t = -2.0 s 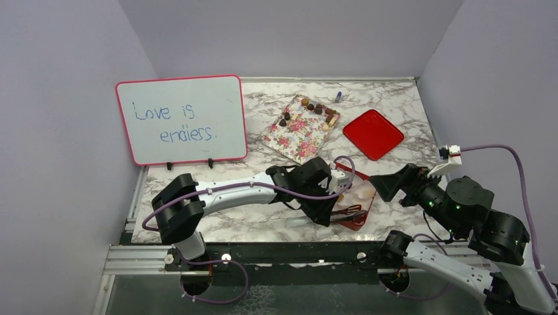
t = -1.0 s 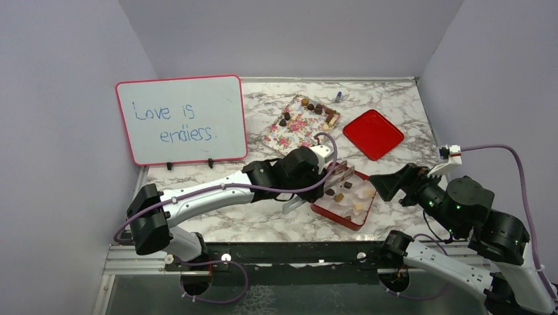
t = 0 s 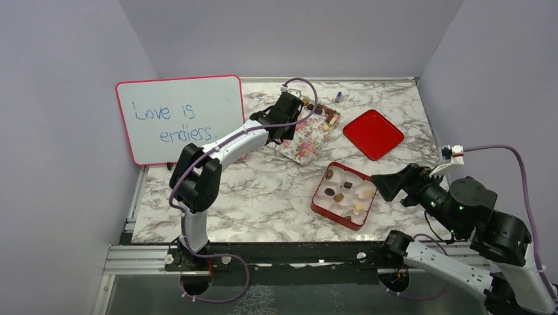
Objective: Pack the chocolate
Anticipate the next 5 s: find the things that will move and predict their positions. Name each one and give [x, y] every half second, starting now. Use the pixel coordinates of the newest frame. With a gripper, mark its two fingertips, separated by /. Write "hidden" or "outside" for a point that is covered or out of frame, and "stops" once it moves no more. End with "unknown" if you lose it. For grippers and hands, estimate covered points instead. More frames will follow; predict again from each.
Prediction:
metal tongs: [284, 129] [286, 132] [285, 131] [286, 131] [285, 130] [287, 130] [298, 149] [306, 182] [306, 191] [308, 200] [309, 205]
caramel-coloured chocolate: hidden hidden hidden hidden hidden hidden [321, 131] [338, 172] [341, 185] [344, 197] [344, 203]
robot's left gripper: [281, 130]/[289, 132] [278, 133]/[287, 136] [279, 135]/[286, 137] [282, 137]/[288, 138] [282, 138]/[287, 140] [285, 134]/[290, 135] [298, 150]/[303, 152] [305, 183]/[309, 187] [304, 196]/[308, 200] [307, 202]/[310, 206] [309, 209]/[312, 213]

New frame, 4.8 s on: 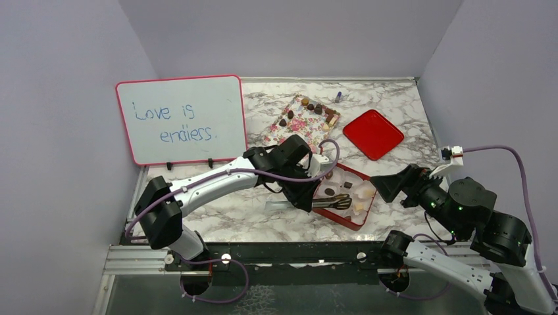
metal tongs: [309, 204] [310, 207] [310, 208] [310, 207] [310, 197] [308, 180] [307, 163] [296, 134] [287, 118] [282, 120] [282, 121]
robot's left gripper: [308, 206]/[311, 210] [309, 210]/[312, 214] [309, 210]/[312, 214] [309, 209]/[312, 213] [308, 208]/[312, 213] [309, 190]/[315, 195] [303, 161]/[310, 165] [295, 129]/[303, 131] [282, 123]/[289, 125] [277, 126]/[285, 128] [279, 130]/[287, 131]

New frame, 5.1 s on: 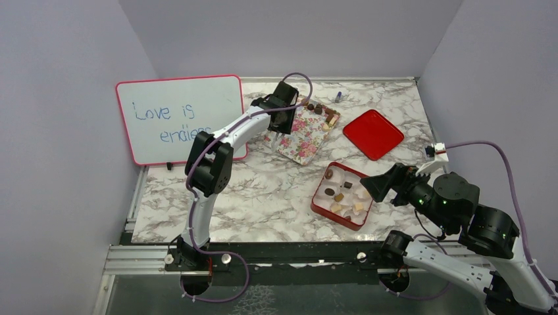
metal tongs: [282, 122] [284, 125] [287, 129] [286, 131] [291, 153] [294, 181] [294, 200] [292, 205] stops
dark round chocolate: hidden hidden hidden hidden [316, 144] [325, 166] [330, 188] [326, 195] [325, 198] [325, 198] [323, 202]
robot's left gripper: [279, 130]/[287, 132] [280, 132]/[287, 134] [283, 138]/[289, 139] [283, 137]/[289, 138] [288, 149]/[294, 152] [297, 186]/[302, 190] [293, 200]/[297, 205] [290, 208]/[295, 212] stops

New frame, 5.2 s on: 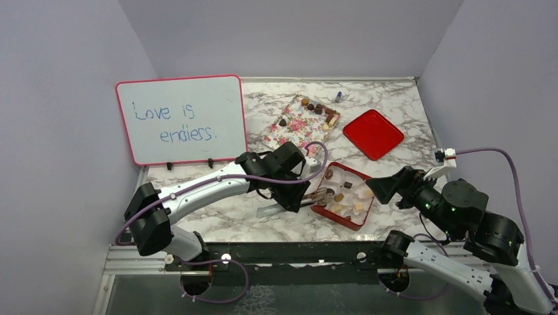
metal tongs: [295, 204] [292, 190] [269, 182] [257, 193] stops
robot's left gripper: [293, 205]/[298, 211] [292, 191]/[298, 197] [271, 183]/[279, 186] [255, 195]/[265, 197] [250, 196]/[267, 199] [260, 180]/[286, 184] [259, 150]/[285, 162] [240, 146]/[268, 159] [241, 148]/[268, 161] stops
robot's right gripper: [368, 179]/[388, 180] [366, 181]/[386, 182] [363, 181]/[384, 182] [362, 181]/[383, 181] [361, 180]/[382, 181] [350, 179]/[372, 179] [337, 166]/[366, 164] [340, 140]/[364, 141] [346, 119]/[356, 124] stops

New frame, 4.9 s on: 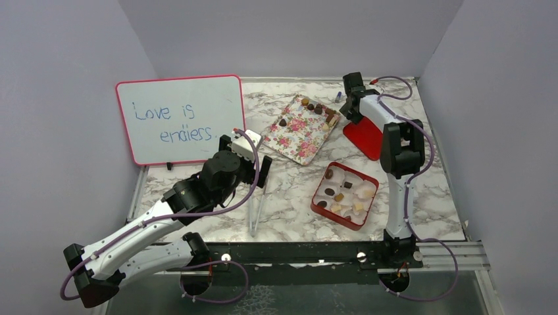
red square lid: [373, 134] [371, 134] [374, 134] [377, 129] [368, 120] [349, 136] [340, 142] [337, 142] [334, 137] [332, 132] [335, 143]
robot's left gripper: [242, 150]/[269, 163] [243, 151]/[269, 165] [244, 152]/[270, 167] [250, 157]/[273, 176] [262, 156]/[278, 185] [287, 141]/[294, 170] [325, 130]/[321, 150] [335, 130]/[330, 146] [332, 141]/[332, 142] [319, 133]/[319, 135] [317, 142]/[318, 144]
robot's right gripper: [346, 116]/[353, 122] [348, 120]/[351, 123] [352, 120]/[352, 120] [360, 116]/[361, 116] [352, 127]/[352, 127] [345, 145]/[345, 145] [339, 153]/[340, 153] [339, 152]/[339, 152] [338, 146]/[339, 146] [350, 124]/[362, 116] [363, 117]/[375, 110]

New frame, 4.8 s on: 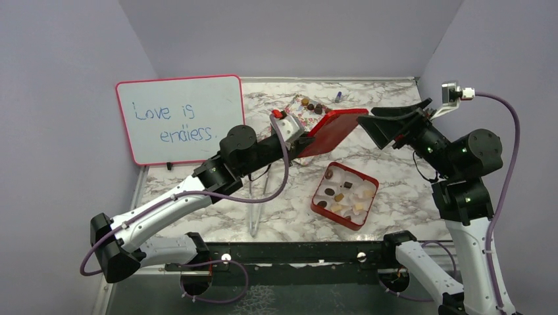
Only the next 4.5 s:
red square lid: [331, 133] [340, 159] [337, 189] [352, 184] [355, 188] [354, 190] [345, 184] [343, 186] stops
robot's left gripper: [314, 135]/[315, 137] [321, 155]/[322, 155] [334, 170]/[335, 170] [342, 163]/[342, 163] [349, 167]/[349, 167] [340, 170]/[340, 170] [329, 166]/[329, 165] [322, 167]/[323, 164] [312, 164]/[318, 158] [305, 169]/[316, 166]
robot's right gripper: [360, 116]/[373, 108] [363, 118]/[375, 113] [361, 121]/[374, 118] [361, 121]/[375, 119] [359, 124]/[374, 123] [356, 131]/[372, 131] [353, 137]/[369, 139] [348, 156]/[368, 167] [362, 174]/[382, 192] [353, 190]/[371, 207]

